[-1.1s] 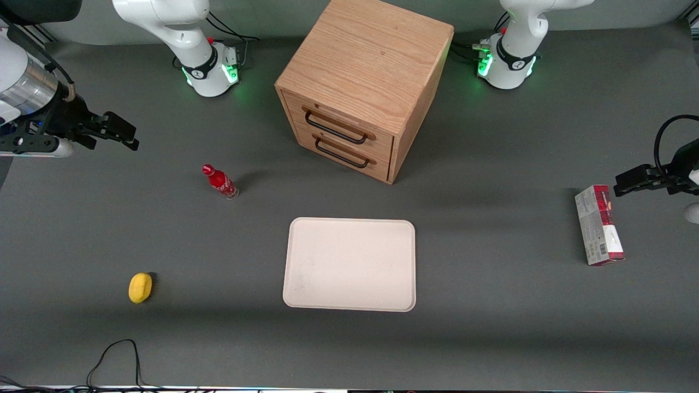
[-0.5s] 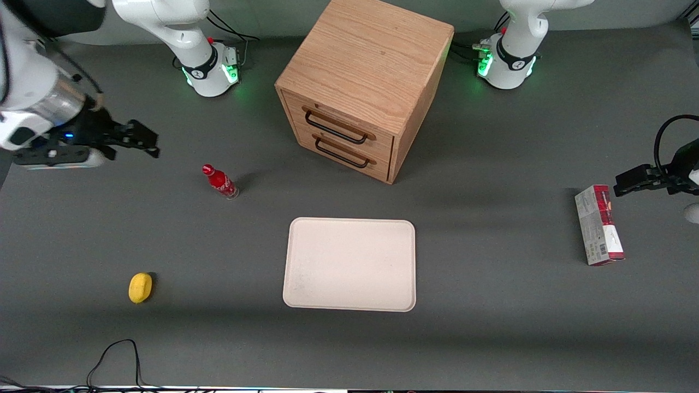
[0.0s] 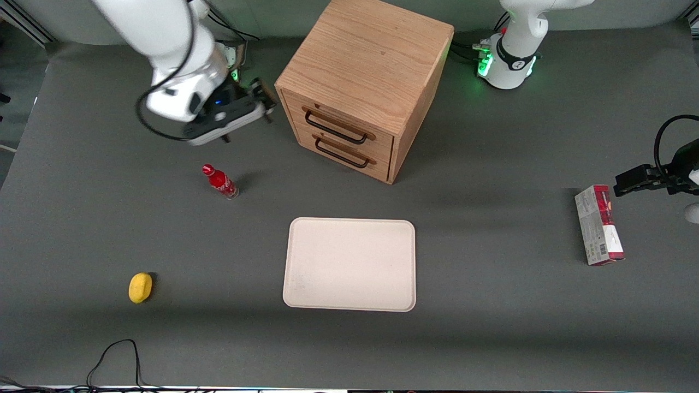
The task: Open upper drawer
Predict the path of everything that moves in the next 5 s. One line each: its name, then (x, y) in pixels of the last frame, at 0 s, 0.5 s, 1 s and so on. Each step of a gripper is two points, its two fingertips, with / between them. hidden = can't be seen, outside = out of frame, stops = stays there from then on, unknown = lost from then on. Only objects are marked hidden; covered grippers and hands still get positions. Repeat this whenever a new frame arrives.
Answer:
wooden upper drawer with black handle: (359, 87) (359, 87) (359, 87) (359, 87) (352, 100) (342, 120) (320, 159) (313, 170) stops
gripper: (226, 139)/(265, 121) (291, 126)/(319, 97) (314, 147)/(335, 116) (318, 154)/(336, 125) (317, 162)/(334, 133) (291, 199)/(309, 169) (254, 247)/(275, 216) (243, 257)/(265, 225) (176, 246)/(209, 216) (109, 171)/(150, 161) (89, 144)/(130, 139)

